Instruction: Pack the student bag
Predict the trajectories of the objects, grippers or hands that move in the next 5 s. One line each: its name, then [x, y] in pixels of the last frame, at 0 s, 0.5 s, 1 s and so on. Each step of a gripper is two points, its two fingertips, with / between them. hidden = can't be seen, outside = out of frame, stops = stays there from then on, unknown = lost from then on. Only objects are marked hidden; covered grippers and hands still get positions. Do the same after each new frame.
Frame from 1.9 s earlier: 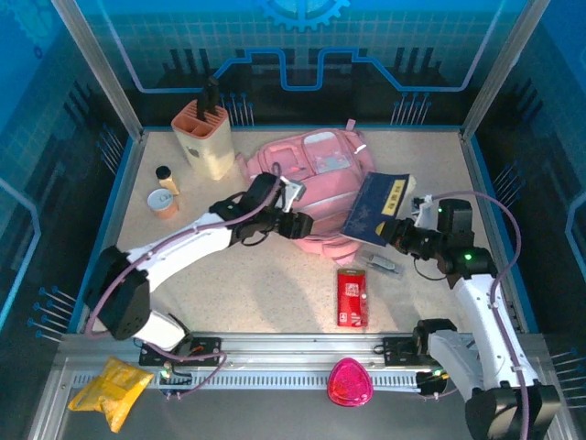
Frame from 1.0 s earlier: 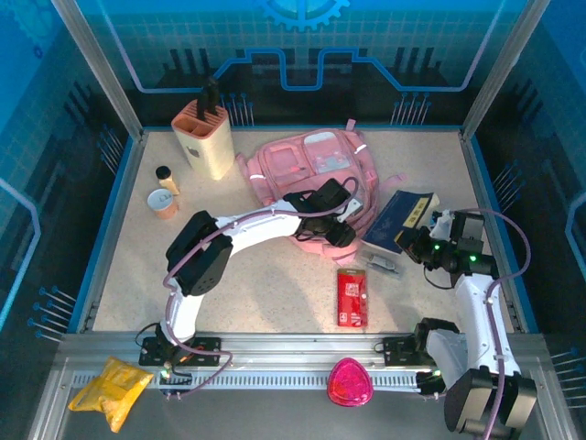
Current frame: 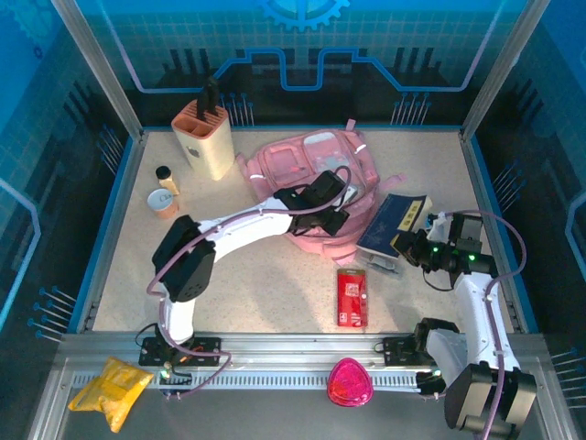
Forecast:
pink backpack: [314, 191] [310, 195] [305, 200] [304, 199] [302, 199] [302, 199] [302, 199] [303, 198] [303, 197] [300, 195] [294, 193]
dark blue book: [394, 225] [348, 231] [323, 212] [318, 211] [313, 210] [312, 208] [311, 206] hidden hidden hidden hidden
robot's left gripper: [338, 217]/[338, 218] [324, 190]/[325, 191] [307, 188]/[307, 189] [305, 187]/[305, 187] [307, 188]/[307, 188] [308, 184]/[308, 184] [311, 199]/[313, 200] [258, 211]/[276, 209] [232, 209]/[246, 201] [247, 200]/[252, 197] [245, 211]/[246, 211]
robot's right gripper: [393, 242]/[394, 244] [355, 249]/[356, 250] [327, 221]/[328, 222] [330, 215]/[342, 221] [326, 235]/[327, 236] [325, 217]/[328, 218] [337, 227]/[343, 229] [336, 253]/[345, 255] [322, 265]/[333, 267] [320, 260]/[332, 263] [329, 226]/[341, 229]

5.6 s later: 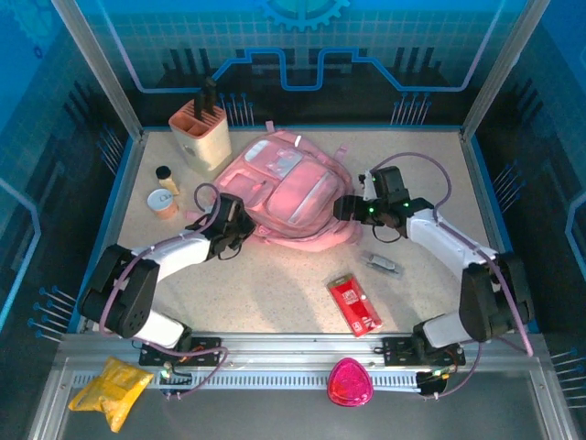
pink backpack: [287, 191] [286, 196] [287, 197] [290, 193] [291, 193] [294, 191] [297, 191] stops
robot's left gripper: [250, 226]/[251, 226] [252, 236]/[252, 236] [255, 239]/[255, 239] [263, 237]/[264, 236] [265, 236]/[265, 236] [268, 236]/[268, 236] [277, 237]/[278, 236] stops
robot's right gripper: [336, 210]/[358, 213] [295, 260]/[313, 252] [271, 265]/[284, 259] [281, 242]/[294, 238] [285, 255]/[297, 250] [282, 251]/[296, 248] [298, 248]/[306, 246] [298, 250]/[310, 246] [302, 247]/[310, 244] [304, 247]/[309, 246] [305, 247]/[306, 247]

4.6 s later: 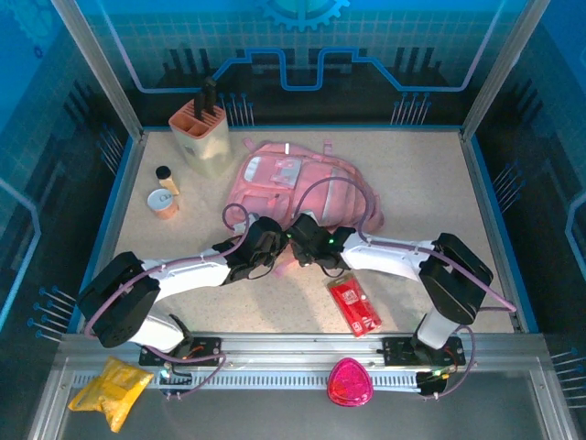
pink backpack: [301, 192] [300, 191] [291, 191] [291, 192] [292, 191] [296, 190] [305, 192] [296, 195] [295, 196] [293, 197] [289, 200]
robot's left gripper: [284, 238]/[285, 238] [279, 235]/[279, 235] [253, 221]/[254, 221] [254, 223]/[254, 223] [253, 220]/[254, 220] [257, 209]/[258, 208] [252, 212]/[263, 202] [242, 233]/[256, 217] [268, 250]/[279, 235] [275, 241]/[275, 241] [244, 231]/[244, 231]
robot's right gripper: [304, 247]/[309, 246] [307, 247]/[307, 247] [327, 246]/[327, 246] [319, 251]/[325, 249] [328, 244]/[328, 243] [327, 243]/[327, 243] [322, 248]/[322, 248] [287, 250]/[287, 250] [289, 253]/[289, 253] [291, 253]/[291, 253] [308, 245]/[308, 245]

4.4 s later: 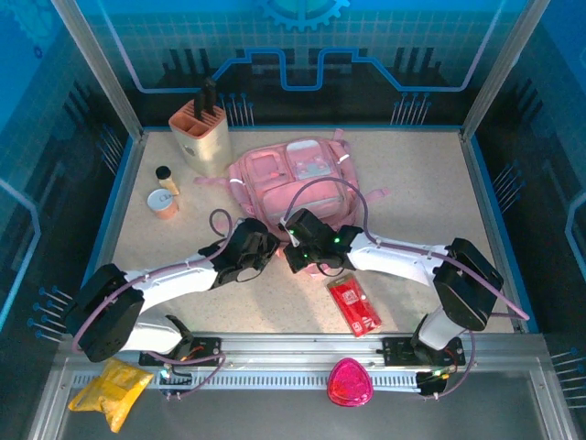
pink backpack: [294, 196] [290, 199] [286, 202] [284, 203] [283, 203] [283, 203] [281, 203] [281, 204] [283, 204] [285, 204] [288, 204]
robot's left gripper: [275, 242]/[276, 241] [249, 232]/[250, 231] [234, 229]/[236, 226] [245, 249]/[256, 237] [263, 261]/[271, 246] [265, 254]/[265, 253] [252, 244]/[252, 244] [231, 240]/[238, 231] [259, 265]/[272, 248] [268, 258]/[268, 258] [234, 250]/[234, 250]
robot's right gripper: [290, 253]/[290, 253] [304, 247]/[304, 247] [300, 252]/[300, 252] [298, 257]/[298, 257] [296, 261]/[296, 261] [297, 260]/[297, 260] [314, 253]/[314, 253] [306, 258]/[306, 258] [304, 260]/[304, 260] [309, 262]/[309, 262] [333, 249]/[333, 249]

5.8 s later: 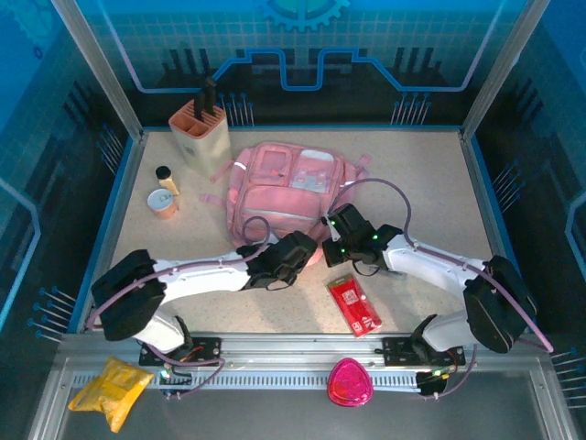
robot's left gripper: [296, 267]/[310, 247] [302, 258]/[304, 253] [279, 255]/[279, 255] [262, 257]/[263, 256] [260, 249]/[274, 237] [285, 242]/[302, 233] [295, 241]/[315, 232] [295, 252]/[311, 246] [290, 250]/[301, 245] [301, 229]/[320, 225] [316, 224]/[330, 223]
robot's right gripper: [328, 250]/[328, 250] [326, 250]/[326, 250] [325, 250]/[325, 250] [334, 243]/[334, 243] [328, 211]/[342, 212] [323, 206]/[336, 211] [323, 210]/[338, 216] [330, 208]/[330, 208] [331, 199]/[331, 199] stops

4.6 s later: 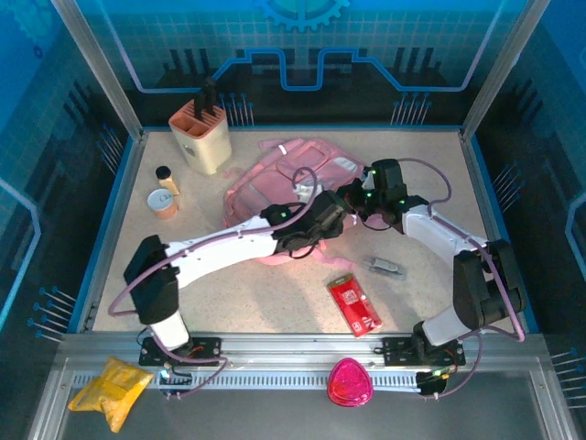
robot's left gripper: [315, 223]/[333, 220] [315, 221]/[328, 219] [310, 215]/[320, 212] [292, 224]/[304, 221] [299, 230]/[314, 228] [289, 234]/[304, 232] [290, 235]/[307, 233] [293, 229]/[312, 230] [296, 229]/[315, 228] [293, 225]/[313, 221] [295, 221]/[311, 217]
robot's right gripper: [333, 197]/[333, 197] [332, 197]/[332, 197] [331, 197]/[331, 197] [327, 190]/[327, 190] [327, 195]/[328, 196] [321, 216]/[329, 227] [322, 215]/[322, 215] [321, 208]/[321, 208] [320, 205]/[320, 205] stops

